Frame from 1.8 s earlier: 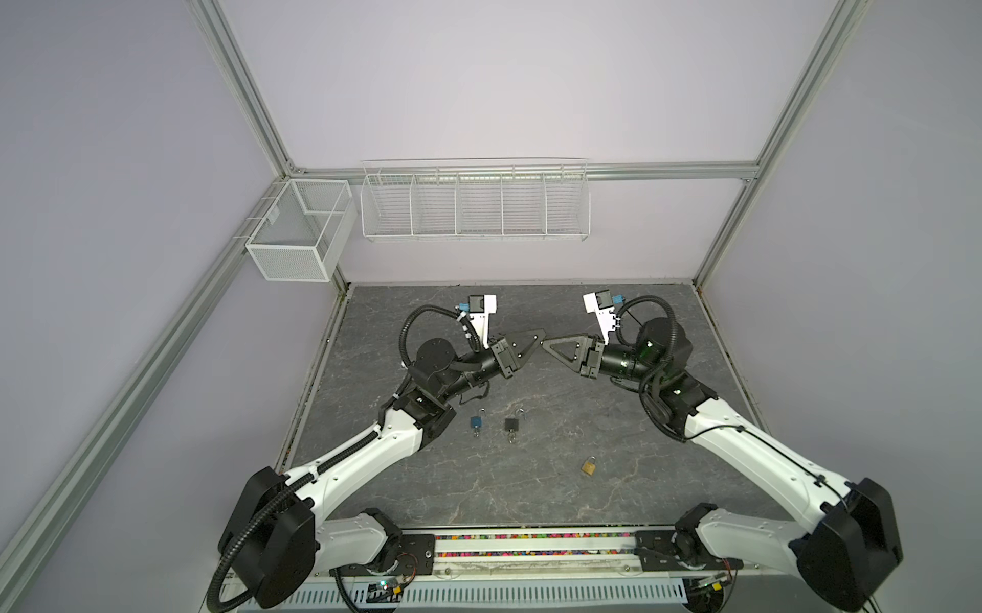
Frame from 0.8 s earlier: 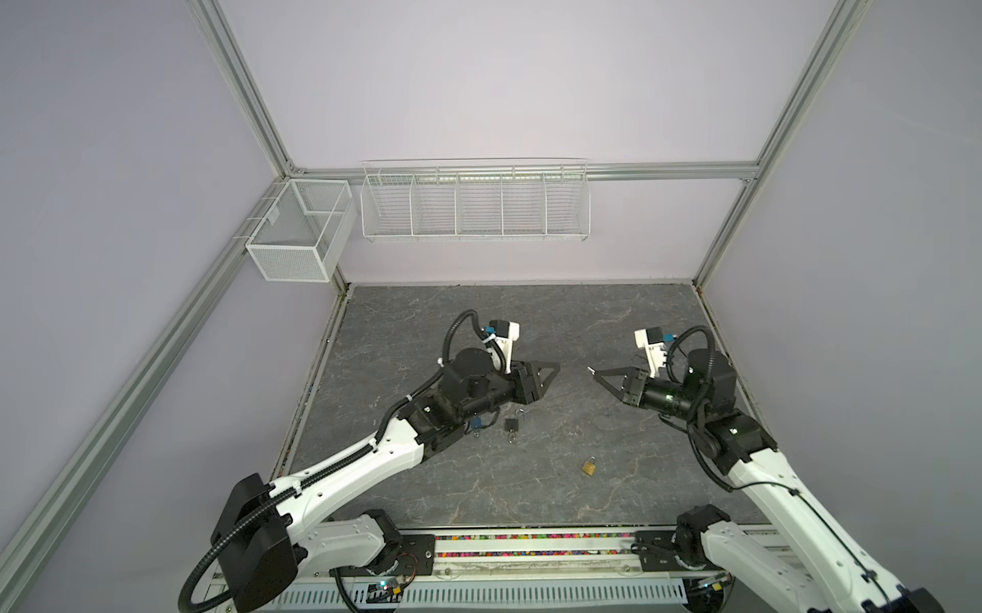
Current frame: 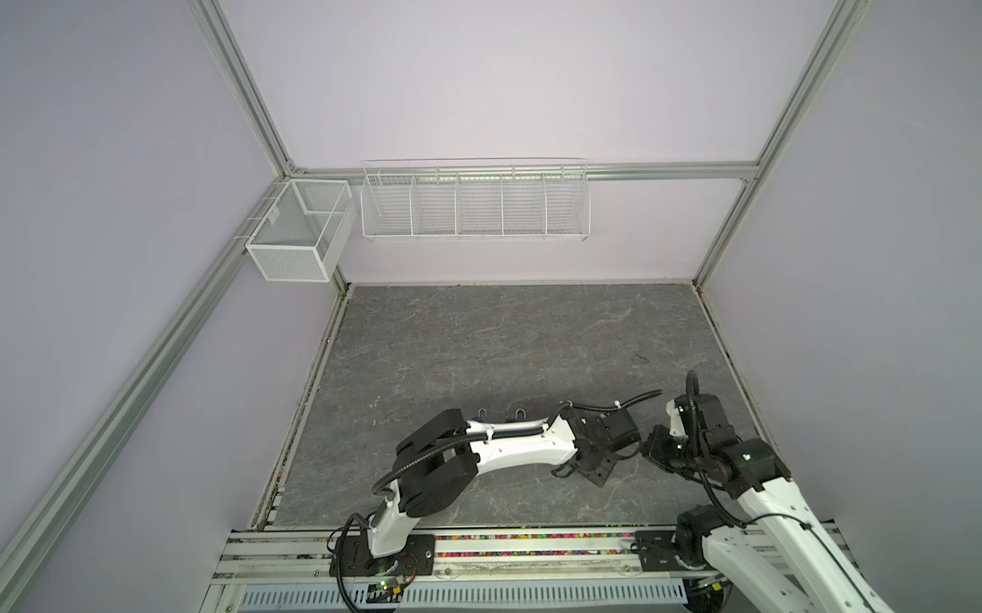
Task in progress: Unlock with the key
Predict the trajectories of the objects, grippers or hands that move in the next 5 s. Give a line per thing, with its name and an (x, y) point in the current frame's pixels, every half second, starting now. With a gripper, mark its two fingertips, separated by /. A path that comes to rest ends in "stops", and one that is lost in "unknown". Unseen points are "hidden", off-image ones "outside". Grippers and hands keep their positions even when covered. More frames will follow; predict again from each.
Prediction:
robot's left gripper: (582, 458)/(603, 473) (583, 461)/(600, 473) (581, 464)/(596, 475) (584, 464)/(596, 472) (583, 459)/(592, 464) (545, 384)/(554, 382) (524, 376)/(530, 369) (521, 372)/(526, 364) stops
robot's right gripper: (641, 448)/(643, 449) (643, 450)/(645, 451) (643, 452)/(644, 453) (644, 452)/(645, 452) (641, 449)/(642, 449) (610, 430)/(611, 430) (553, 404)/(554, 403) (538, 388)/(539, 387) (537, 376)/(538, 376) stops

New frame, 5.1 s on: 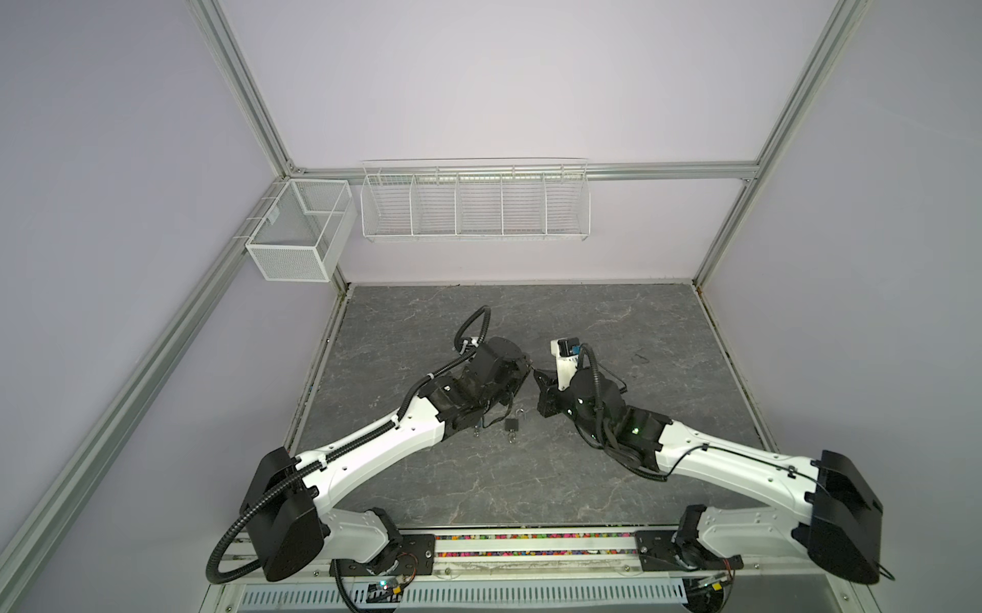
brass padlock: hidden hidden hidden (523, 354) (518, 349) (515, 347) (514, 351) (517, 373) (527, 387) (534, 392) (534, 392)
small silver key: (532, 369) (531, 364) (533, 362) (531, 357) (526, 351) (523, 350) (523, 358) (523, 378) hidden hidden hidden
robot's left gripper: (523, 366)/(528, 358) (523, 360)/(528, 353) (529, 363)/(534, 356) (527, 359)/(532, 351) (520, 349)/(525, 343) (519, 344)/(524, 338) (510, 351)/(518, 347) (505, 371)/(514, 375) (530, 382)/(539, 389) stops
robot's right gripper: (534, 373)/(536, 373) (532, 366)/(533, 366) (533, 367)/(535, 367) (532, 363)/(533, 363) (527, 354)/(528, 354) (527, 350)/(528, 350) (538, 348)/(553, 347) (547, 367)/(574, 356) (538, 382)/(569, 368) (533, 375)/(568, 359) (535, 369)/(571, 352)

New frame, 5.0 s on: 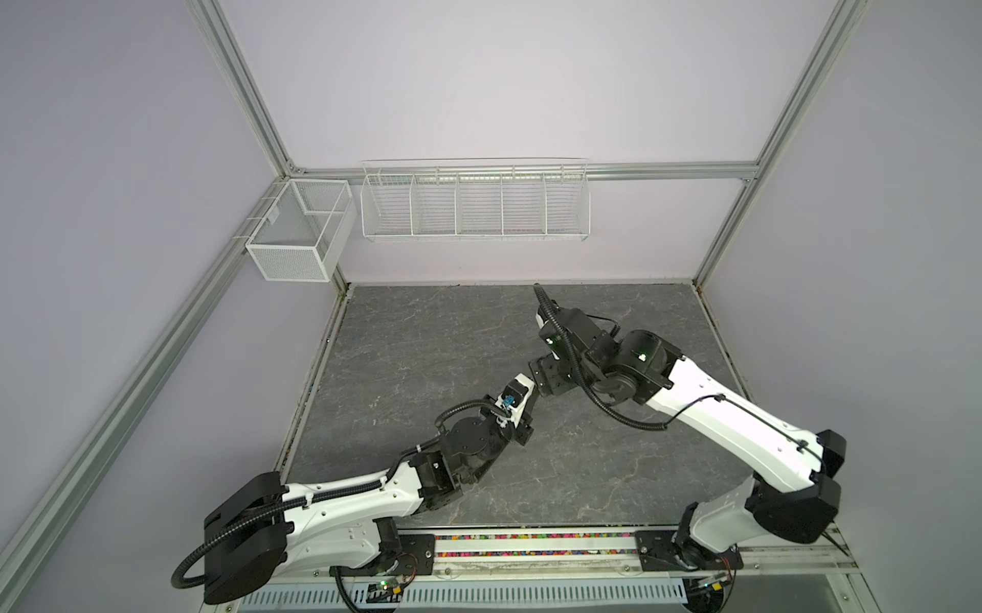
brass padlock: (534, 392) (533, 388) (532, 386) (555, 387) hidden hidden hidden hidden (537, 403) stops
small silver key: hidden (539, 383) (541, 382) (561, 379) hidden hidden hidden hidden (542, 394) stops
robot's left gripper: (531, 380)/(540, 387) (527, 379)/(536, 386) (528, 379)/(537, 386) (547, 382)/(557, 385) (557, 397)/(566, 397) (542, 404)/(550, 403) (537, 401)/(545, 400) (529, 400)/(546, 398) (486, 356)/(527, 346) (348, 389)/(387, 371) (367, 378)/(408, 369)
robot's right gripper: (535, 369)/(571, 352) (540, 367)/(578, 346) (554, 370)/(592, 348) (601, 376)/(643, 373) (618, 392)/(655, 403) (621, 393)/(657, 405) (618, 393)/(652, 405) (616, 394)/(651, 406) (631, 381)/(666, 391) (665, 372)/(700, 384) (658, 364)/(692, 371)

